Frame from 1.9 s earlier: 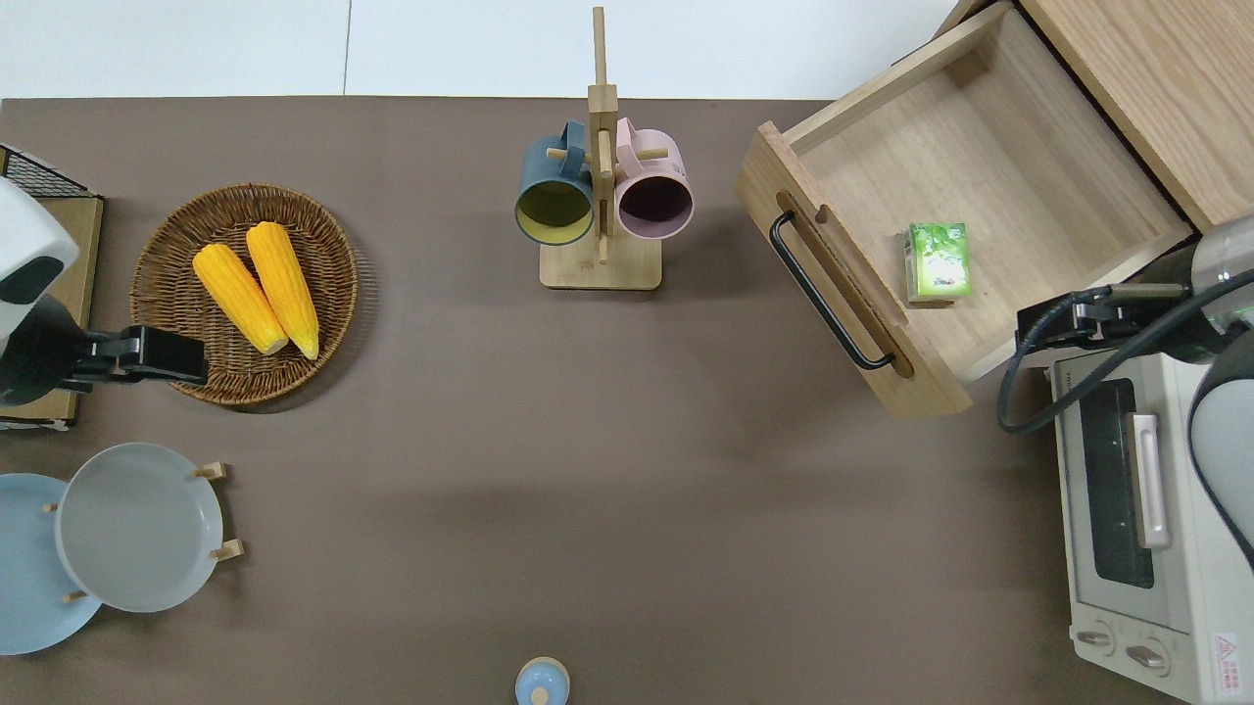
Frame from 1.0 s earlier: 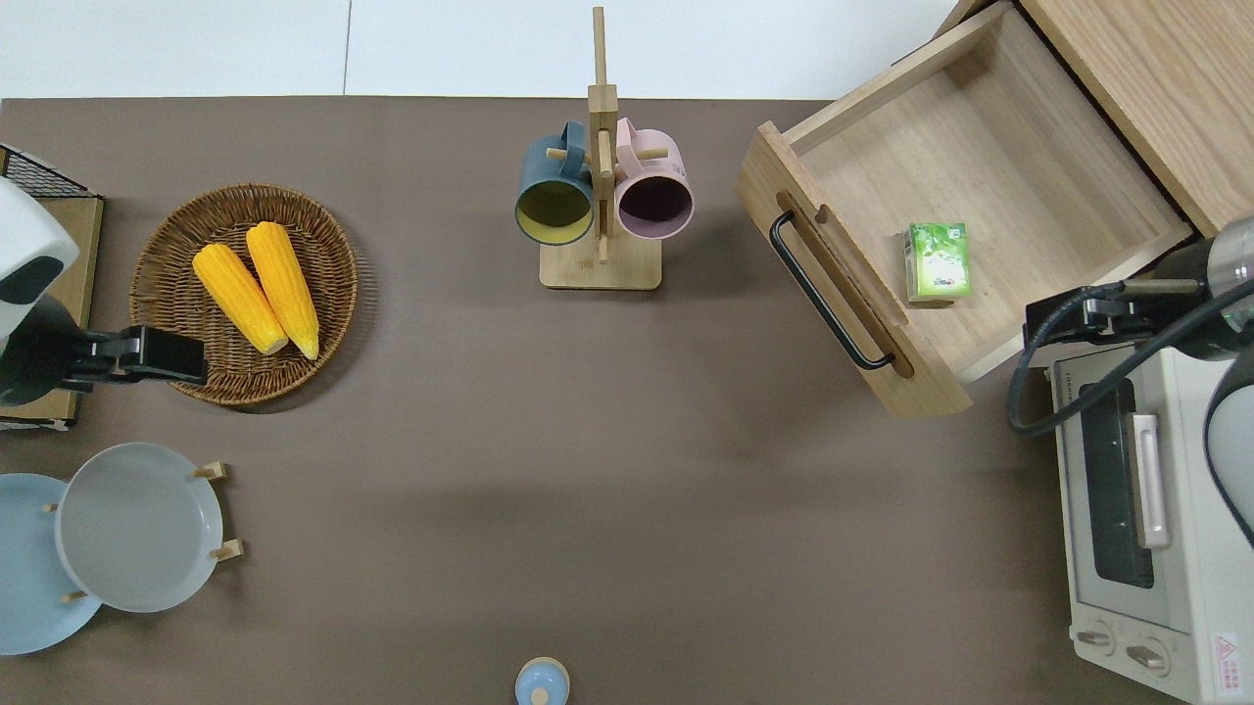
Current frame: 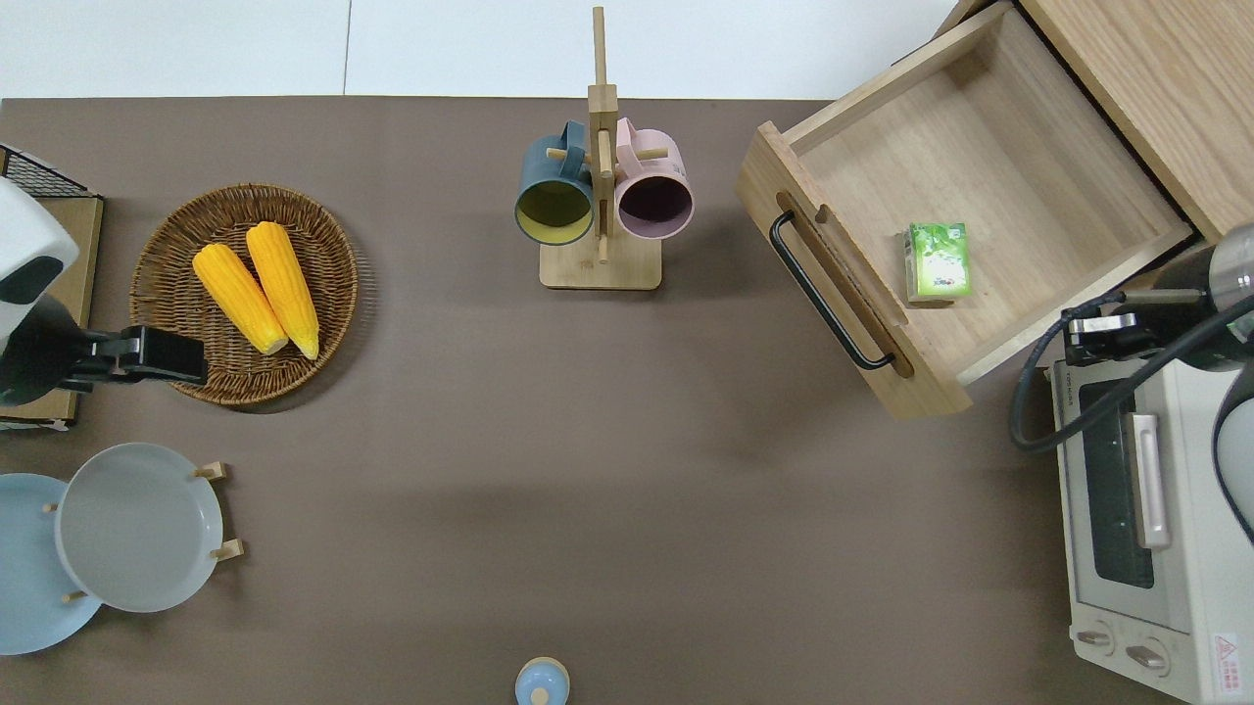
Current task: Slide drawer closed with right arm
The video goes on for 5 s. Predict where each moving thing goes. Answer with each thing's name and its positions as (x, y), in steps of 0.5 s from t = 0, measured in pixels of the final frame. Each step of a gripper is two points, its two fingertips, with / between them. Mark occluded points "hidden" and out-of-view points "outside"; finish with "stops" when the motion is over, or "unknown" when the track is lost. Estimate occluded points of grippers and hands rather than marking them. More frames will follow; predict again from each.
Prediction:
wooden drawer with black handle: (956, 211) (956, 211) (956, 211) (956, 211) (956, 211) (956, 211) (965, 206) (982, 195) (1031, 165) (1085, 133) (1120, 111)
right gripper: (1074, 325)/(1074, 352) (1031, 341)/(1033, 368) (988, 357)/(991, 383) (931, 358)/(938, 383) (861, 317)/(873, 339) (831, 284)/(845, 305) (835, 266)/(848, 288) (853, 252)/(867, 273) (905, 219)/(918, 241) (960, 187)/(973, 208) (995, 167)/(1009, 189)

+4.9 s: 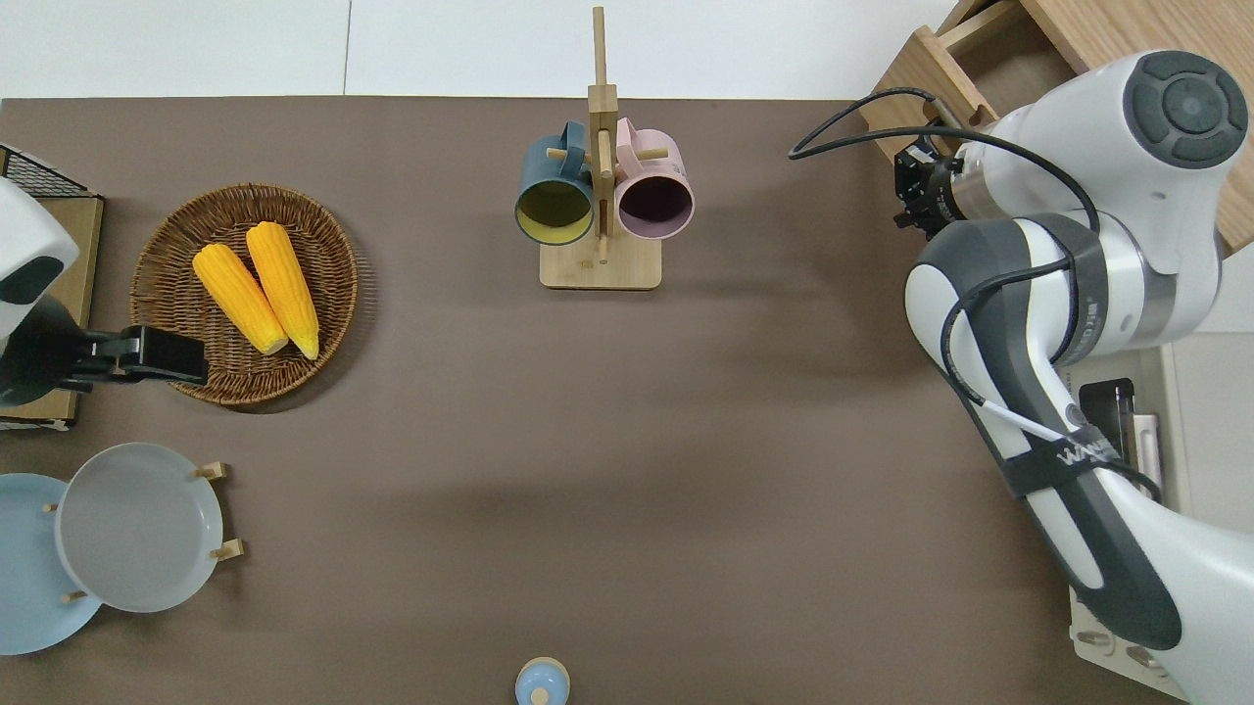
wooden drawer with black handle: (1113, 116) (1139, 100) (1164, 85) (1179, 76) stops
right gripper: (988, 170)/(1001, 192) (1017, 158)/(1031, 179) (1045, 146)/(1058, 168) (1060, 141)/(1073, 162) (1066, 139)/(1080, 161) (1068, 139)/(1082, 161) (1068, 139)/(1082, 161) (1052, 148)/(1065, 169) (1014, 179)/(1027, 201) (976, 232)/(987, 253) (1011, 298)/(1017, 323)

